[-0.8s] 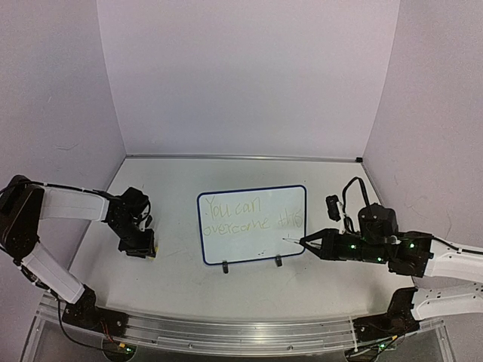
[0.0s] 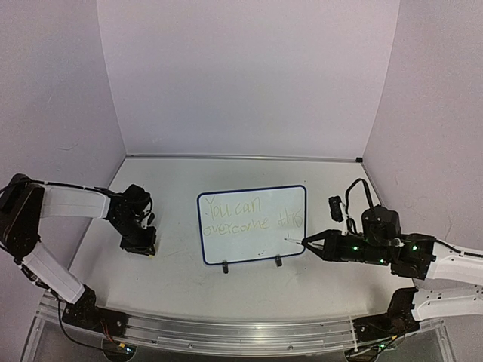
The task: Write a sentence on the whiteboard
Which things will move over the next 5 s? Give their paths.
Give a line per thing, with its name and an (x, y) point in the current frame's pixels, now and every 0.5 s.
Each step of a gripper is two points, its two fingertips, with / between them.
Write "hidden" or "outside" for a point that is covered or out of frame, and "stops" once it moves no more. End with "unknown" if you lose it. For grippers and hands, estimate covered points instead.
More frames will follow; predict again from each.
white marker pen: (303, 243) (293, 232) (283, 229) (268, 237) (270, 231) (291, 210) (297, 219) (314, 235) (334, 234) (334, 218) (322, 226)
yellow marker cap: (153, 251) (159, 217) (188, 223) (244, 273) (383, 330) hidden hidden hidden hidden hidden hidden
left gripper: (152, 255)/(155, 249) (158, 225)/(159, 220) (177, 222)/(178, 218) (210, 253)/(211, 248) (223, 264)/(225, 258) (231, 260)/(233, 254) (226, 259)/(228, 253) (203, 243)/(204, 238) (179, 234)/(180, 230) (175, 230)/(176, 227) (171, 226)/(172, 222)
right gripper: (302, 244)/(303, 241) (291, 232)/(291, 229) (281, 230)/(281, 226) (268, 238)/(267, 234) (270, 232)/(268, 227) (290, 211)/(289, 207) (296, 220)/(295, 216) (314, 235)/(314, 232) (333, 234)/(333, 230) (331, 218)/(334, 214) (320, 225)/(322, 222)

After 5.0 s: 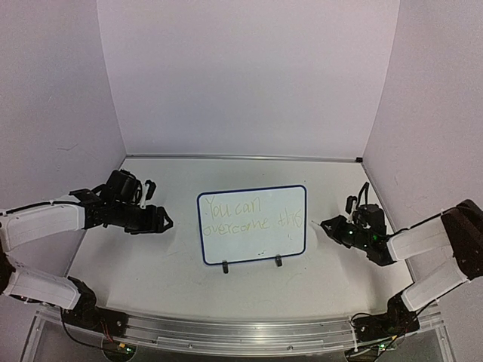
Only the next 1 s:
white marker pen: (322, 226) (308, 243) (293, 260)
left gripper: (171, 226)/(172, 222) (155, 218)/(156, 213) (138, 209)/(139, 203)
right gripper: (320, 225)/(322, 222) (334, 222)/(335, 215) (349, 218)/(348, 209)

